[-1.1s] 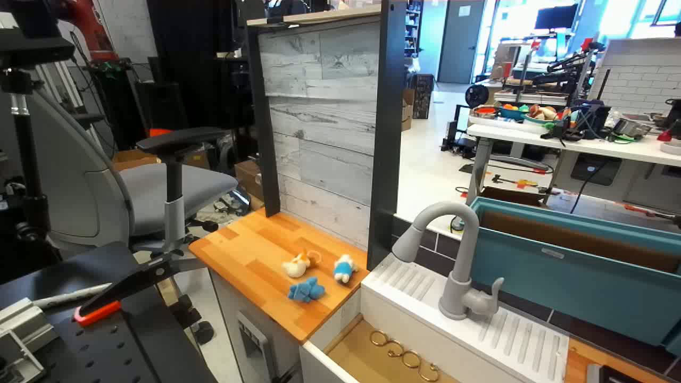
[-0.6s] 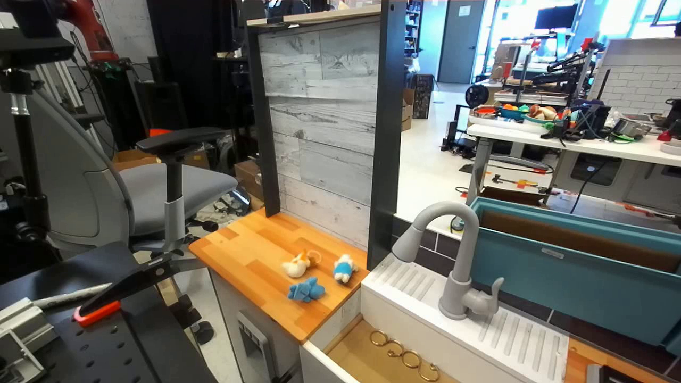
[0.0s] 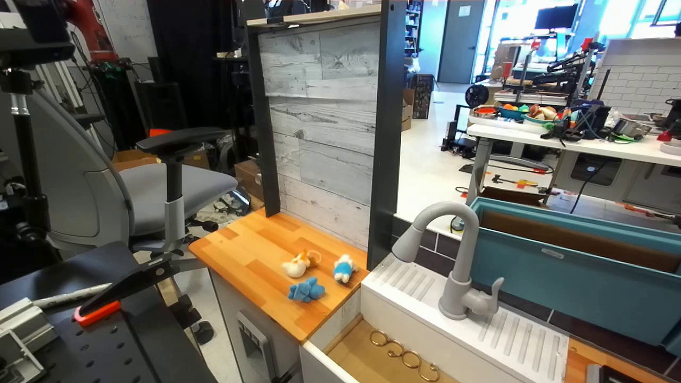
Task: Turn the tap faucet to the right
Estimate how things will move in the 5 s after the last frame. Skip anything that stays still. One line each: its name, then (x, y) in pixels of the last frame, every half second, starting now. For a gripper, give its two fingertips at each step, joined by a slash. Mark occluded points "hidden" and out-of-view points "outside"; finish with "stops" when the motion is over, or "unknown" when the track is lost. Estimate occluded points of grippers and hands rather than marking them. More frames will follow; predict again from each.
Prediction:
gripper: (56, 38)/(57, 27) (184, 71)/(168, 56) (297, 139)/(267, 119) (355, 193)/(320, 171) (384, 237)/(351, 212) (392, 237)/(366, 213) (416, 237)/(392, 213) (422, 255)/(399, 230) (428, 262)/(404, 238) (436, 271)/(408, 248) (445, 283)/(412, 259)

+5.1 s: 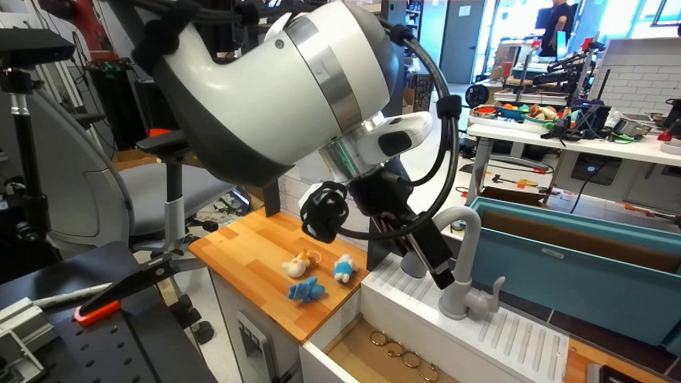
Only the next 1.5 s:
gripper: (445, 283)/(412, 259) (480, 278)/(437, 249) (481, 275)/(438, 242) (417, 236)/(378, 205)

